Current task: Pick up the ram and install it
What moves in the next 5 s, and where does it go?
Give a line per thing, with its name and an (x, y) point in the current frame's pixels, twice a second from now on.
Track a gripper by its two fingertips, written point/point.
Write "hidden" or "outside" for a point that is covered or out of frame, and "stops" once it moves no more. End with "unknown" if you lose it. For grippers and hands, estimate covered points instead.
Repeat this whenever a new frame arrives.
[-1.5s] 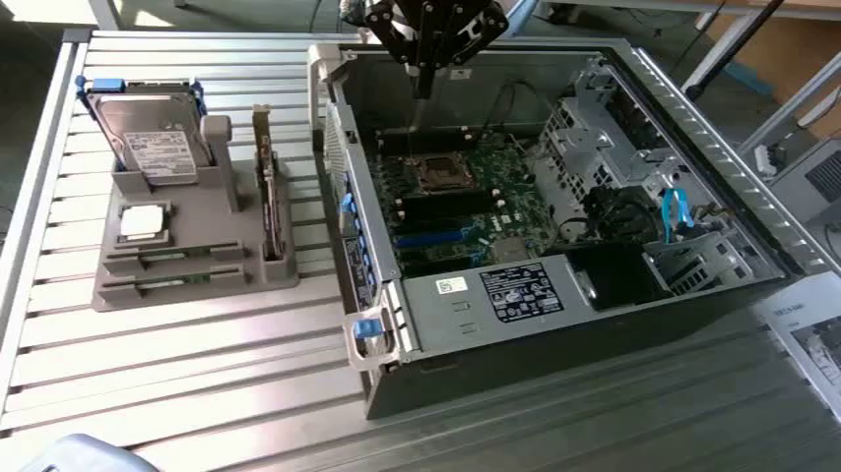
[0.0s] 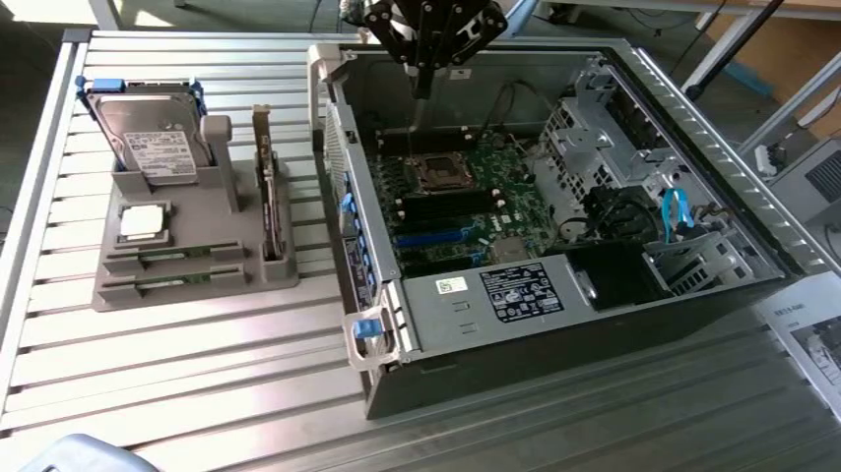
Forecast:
black two-finger gripper: (418, 97)/(426, 97) (408, 97)/(416, 97) (398, 98)/(406, 98) (388, 98)/(396, 98) (374, 100)/(382, 100) (361, 100)/(369, 100) (348, 100)/(356, 100) (334, 101)/(342, 101) (319, 102)/(327, 102) (304, 102)/(313, 102) (285, 103)/(295, 103)

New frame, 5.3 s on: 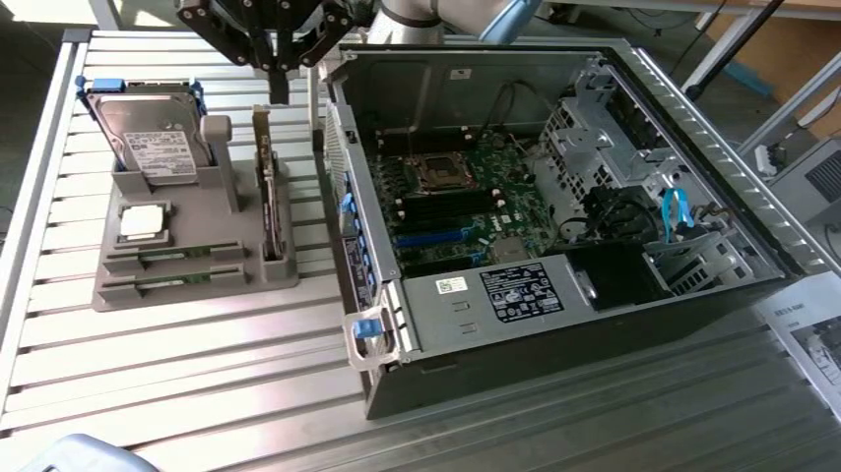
black two-finger gripper: (275, 104)/(284, 104) (257, 105)/(266, 104) (239, 105)/(249, 104) (222, 105)/(232, 105) (206, 106)/(216, 105) (192, 106)/(203, 105) (180, 107)/(190, 106) (167, 107)/(178, 107) (155, 107)/(165, 107) (148, 108)/(159, 108) (144, 108)/(156, 108)

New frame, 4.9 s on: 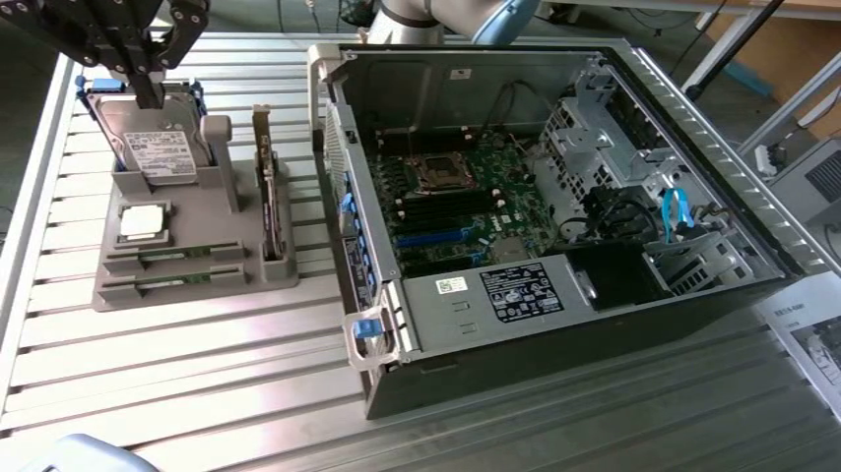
black two-finger gripper: (145, 108)/(156, 108) (142, 108)/(153, 108) (138, 108)/(149, 108) (131, 108)/(143, 108) (126, 108)/(138, 108) (121, 108)/(133, 108) (117, 108)/(128, 108) (112, 108)/(124, 106) stops

